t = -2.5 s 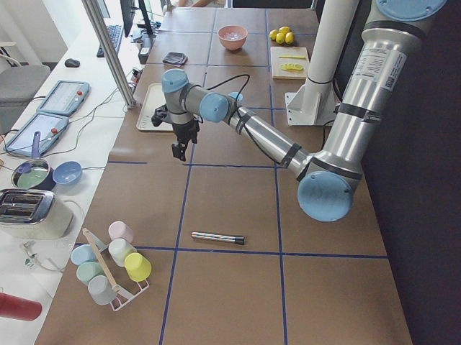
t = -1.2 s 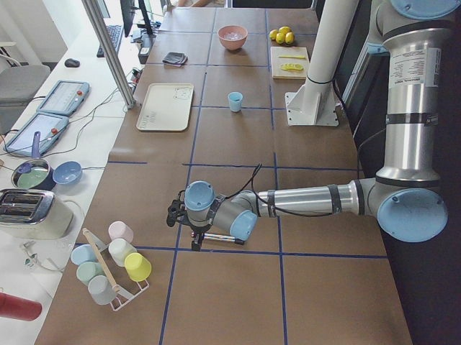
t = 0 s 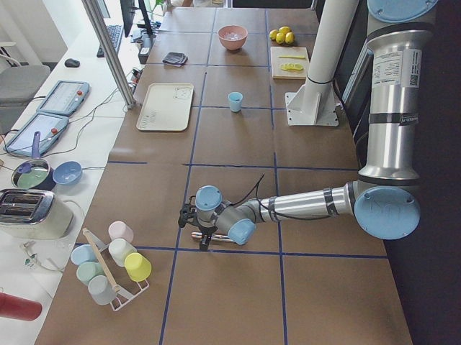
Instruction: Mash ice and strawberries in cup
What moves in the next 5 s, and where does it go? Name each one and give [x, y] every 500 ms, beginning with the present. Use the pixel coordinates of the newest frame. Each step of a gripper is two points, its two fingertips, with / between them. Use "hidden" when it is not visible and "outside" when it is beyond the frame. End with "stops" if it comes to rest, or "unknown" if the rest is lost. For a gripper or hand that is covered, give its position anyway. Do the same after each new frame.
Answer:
steel muddler with black tip: [218, 238] [212, 223] [206, 209] [210, 171] [215, 128] [220, 85] [225, 80] [229, 76] [232, 77] [234, 83] [233, 82]
robot's left gripper: [206, 246]/[211, 227] [205, 239]/[208, 231] [198, 217]/[200, 211] [180, 156]/[185, 152] [197, 110]/[203, 107] [214, 78]/[219, 77] [225, 58]/[231, 56] [224, 59]/[230, 58] [229, 67]/[235, 66] [231, 72]/[236, 71] [234, 76]/[239, 75]

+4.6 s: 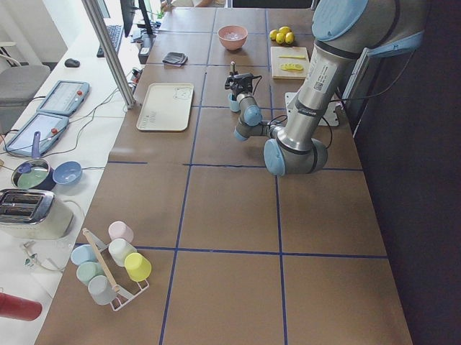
steel muddler with black tip: [234, 84] [233, 81] [231, 78] [229, 76] [227, 74] [224, 72] [210, 107] [196, 142] [193, 174] [201, 204] [208, 234]
robot's left gripper: [231, 73]/[236, 72] [234, 76]/[239, 75] [230, 72]/[235, 71] [224, 59]/[229, 58] [224, 44]/[229, 43] [217, 63]/[221, 62] [202, 96]/[208, 96] [181, 132]/[187, 131] [171, 181]/[176, 176] [187, 220]/[189, 214] [198, 236]/[199, 230]

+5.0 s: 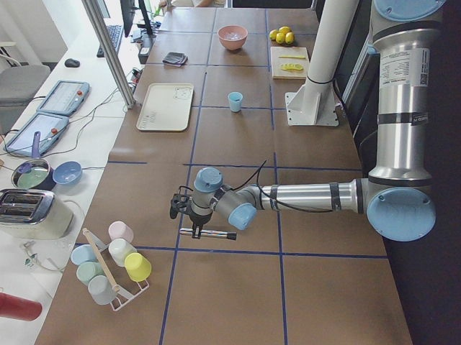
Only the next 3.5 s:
steel muddler with black tip: [208, 234] [218, 234] [224, 235] stops
robot's left gripper: [198, 236]/[199, 230] [210, 236]/[212, 230] [212, 238]/[217, 218] [208, 241]/[215, 219] [208, 250]/[216, 225] [213, 251]/[220, 226] [214, 254]/[221, 228] [216, 255]/[222, 229]

